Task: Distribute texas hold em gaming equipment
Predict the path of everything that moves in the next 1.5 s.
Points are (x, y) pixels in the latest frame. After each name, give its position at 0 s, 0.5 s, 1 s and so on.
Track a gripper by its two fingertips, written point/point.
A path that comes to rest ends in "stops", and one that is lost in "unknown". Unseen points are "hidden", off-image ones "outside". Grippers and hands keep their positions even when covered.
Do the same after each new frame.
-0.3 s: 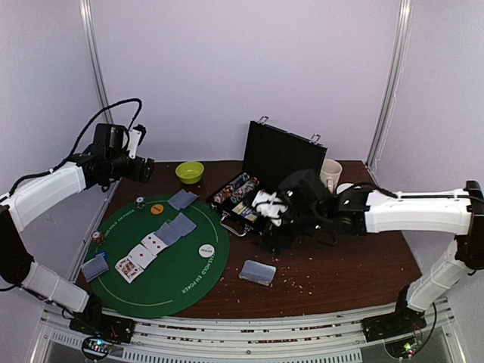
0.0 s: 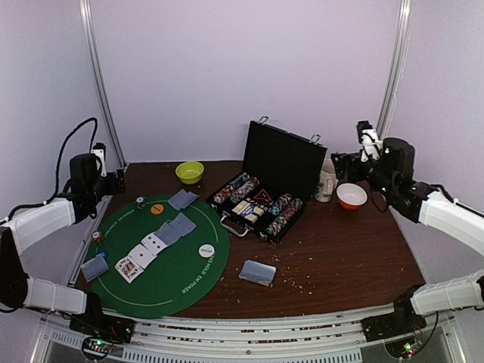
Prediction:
left gripper: (124, 182)/(120, 180) (128, 203)/(124, 200) (134, 216)/(130, 213) (135, 216)/(131, 213)
right gripper: (334, 166)/(337, 163) (363, 205)/(368, 201) (360, 216)/(364, 213) (359, 210)/(362, 206)

